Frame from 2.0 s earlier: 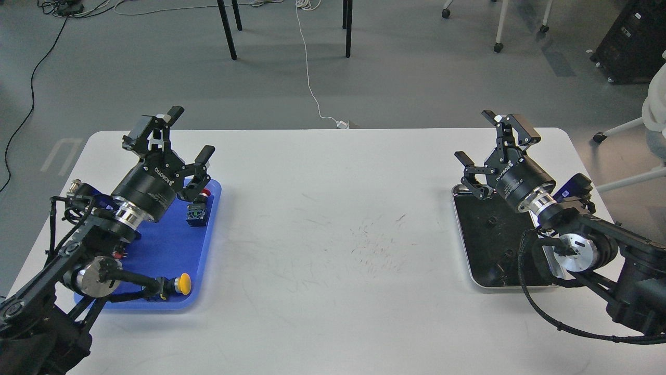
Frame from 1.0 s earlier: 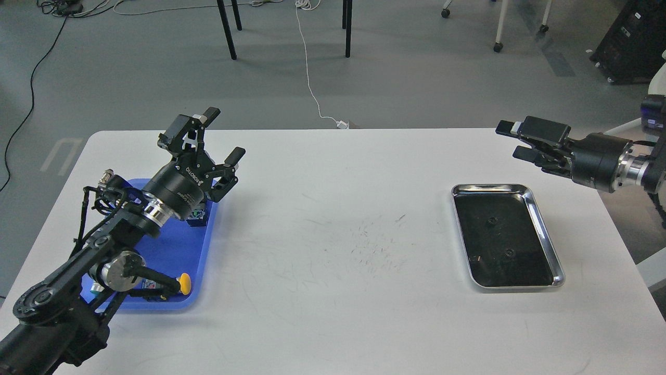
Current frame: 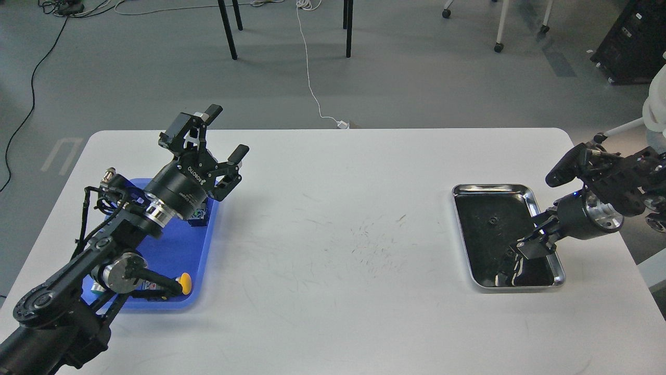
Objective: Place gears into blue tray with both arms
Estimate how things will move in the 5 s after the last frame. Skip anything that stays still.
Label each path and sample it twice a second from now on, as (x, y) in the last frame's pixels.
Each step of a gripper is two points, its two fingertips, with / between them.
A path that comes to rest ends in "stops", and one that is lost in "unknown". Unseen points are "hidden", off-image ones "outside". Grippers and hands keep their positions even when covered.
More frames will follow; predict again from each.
small black gear: (509, 252) (509, 252) (509, 252) (509, 252) (509, 252) (430, 222) (347, 224) (334, 248) (344, 249) stops
robot's left gripper: (217, 109)/(244, 146) (215, 108)/(242, 145) (220, 110)/(245, 147) (218, 110)/(244, 147) (219, 110)/(244, 147) (215, 107)/(241, 144) (194, 99)/(223, 135) (189, 102)/(218, 139) (189, 106)/(218, 142) (180, 102)/(207, 138) (290, 148)/(280, 161)
robot's right gripper: (515, 247)/(534, 225) (500, 257)/(515, 241) (502, 258)/(517, 243) (504, 258)/(514, 248) (507, 258)/(511, 253) (466, 213)/(471, 208) (343, 225)/(348, 220) (333, 249)/(339, 243) (341, 259)/(357, 240) (343, 208)/(369, 189) (429, 114)/(427, 147)

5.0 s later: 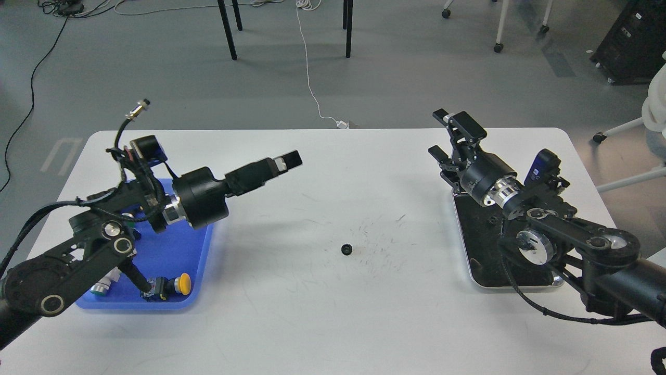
small black gear: (347, 249) (347, 249) (347, 249) (347, 249) (304, 212) (193, 225) (164, 231) stops
robot's left gripper: (292, 151)/(282, 162) (375, 253)/(358, 218) (368, 260)/(356, 233) (354, 256)/(352, 250) (330, 218)/(328, 213) (198, 226)/(195, 221) (166, 237)/(161, 231) (179, 224)/(154, 202) (213, 101)/(206, 124) (193, 88)/(221, 123) (192, 89)/(222, 124)
robot's right gripper: (431, 114)/(428, 147) (528, 131)/(500, 166) (539, 131)/(510, 166) (540, 129)/(510, 164) (537, 125)/(507, 161) (524, 126)/(495, 161) (522, 126)/(493, 162) (525, 125)/(496, 160) (506, 142)/(501, 177) (506, 197)/(538, 192) (482, 210)/(507, 190)

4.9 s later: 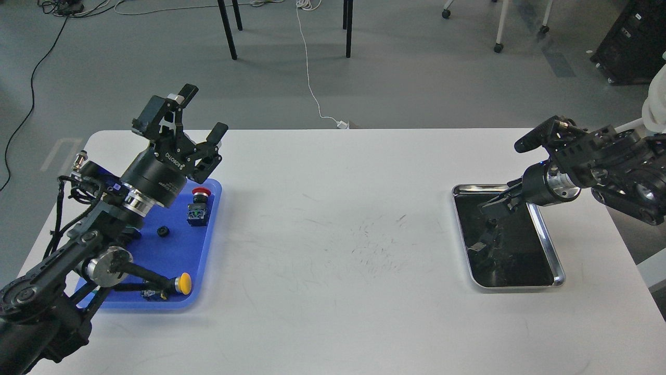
small black gear: (492, 220) (492, 220) (492, 220) (487, 209) (482, 198) (404, 208) (345, 232) (340, 249) (335, 265) stops
robot's left gripper: (192, 89)/(222, 124) (193, 93)/(223, 128) (188, 94)/(219, 129) (187, 94)/(218, 129) (188, 94)/(218, 129) (187, 93)/(218, 128) (178, 98)/(209, 133) (176, 102)/(207, 136) (170, 101)/(202, 135) (208, 106)/(224, 137) (338, 243)/(318, 212)
robot's right gripper: (483, 209)/(510, 189) (486, 222)/(506, 207) (483, 228)/(500, 215) (485, 227)/(492, 221) (482, 216)/(489, 211) (404, 198)/(410, 193) (330, 257)/(336, 250) (333, 265)/(341, 256) (326, 258)/(349, 235) (384, 125)/(398, 150) (499, 130)/(474, 168)

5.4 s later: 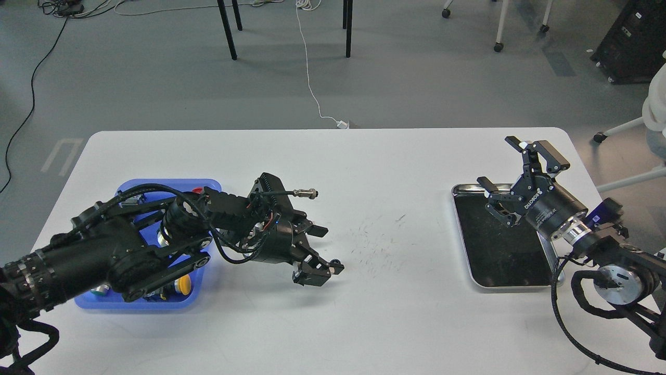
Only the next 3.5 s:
small black gear: (335, 265) (335, 265) (335, 265) (279, 254) (203, 240) (168, 251) (163, 253) (159, 255)
robot's left gripper: (342, 266)/(328, 236) (348, 273)/(337, 252) (340, 273)/(334, 263) (334, 260)/(331, 254) (202, 237)/(198, 230) (163, 253)/(157, 245) (165, 264)/(142, 235) (239, 130)/(223, 140)
robot's right gripper: (508, 139)/(481, 176) (512, 134)/(485, 172) (512, 133)/(485, 171) (512, 134)/(485, 171) (507, 127)/(479, 165) (508, 125)/(480, 163) (507, 126)/(479, 163) (516, 118)/(487, 156)

